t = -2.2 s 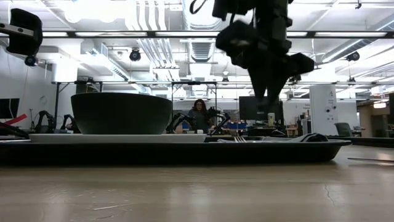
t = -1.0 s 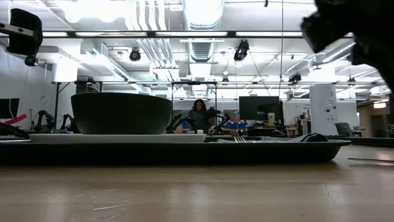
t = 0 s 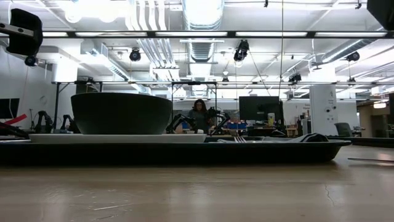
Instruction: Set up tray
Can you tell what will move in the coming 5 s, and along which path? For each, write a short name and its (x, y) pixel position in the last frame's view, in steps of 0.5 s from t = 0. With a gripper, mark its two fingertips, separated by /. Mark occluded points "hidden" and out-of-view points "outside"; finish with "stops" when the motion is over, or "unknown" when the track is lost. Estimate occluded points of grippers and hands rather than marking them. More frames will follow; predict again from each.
spoon with teal handle: hidden hidden hidden hidden hidden (390, 142) (344, 133) (294, 125) (250, 122) (241, 134) (233, 136)
robot's right gripper: outside outside outside outside outside outside outside (279, 130)/(282, 131) (239, 123)/(242, 124) (236, 136)/(238, 137) (232, 141)/(236, 141)

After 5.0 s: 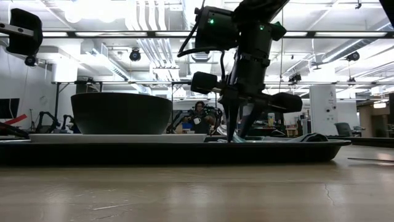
table knife: (379, 160) (379, 160) (379, 160) (379, 160) (379, 160) (379, 160) (379, 160) (379, 160) (379, 160) (379, 161) (380, 148)
robot's right gripper: (232, 141)/(236, 141) (232, 140)/(235, 141) (233, 141)/(240, 142) (233, 138)/(244, 141) (242, 120)/(250, 122) (305, 113)/(311, 114) outside outside outside outside outside

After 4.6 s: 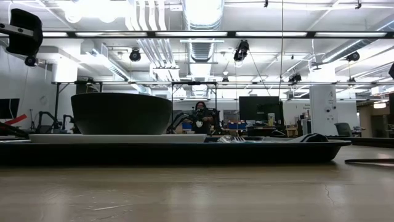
table knife: (379, 161) (380, 144) (381, 93) (373, 87) (361, 100) (350, 109) (340, 118) (321, 127) (300, 135) (287, 141) (286, 141)
robot's right gripper: outside outside outside outside outside (377, 106)/(377, 106) (332, 118)/(332, 118) (288, 126)/(288, 126) (281, 148)/(281, 148) (282, 158)/(284, 157) (273, 140)/(282, 139)

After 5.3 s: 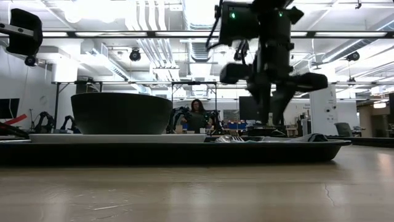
robot's right gripper: (267, 125)/(274, 125) (235, 96)/(240, 98) (185, 67)/(188, 68) (184, 43)/(182, 46) (222, 37)/(218, 40) outside outside outside outside outside (344, 28)/(336, 31)

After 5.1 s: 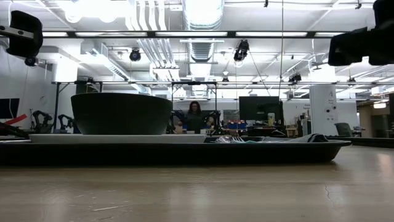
robot's right gripper: (344, 40)/(336, 42) (341, 50)/(333, 52) stops

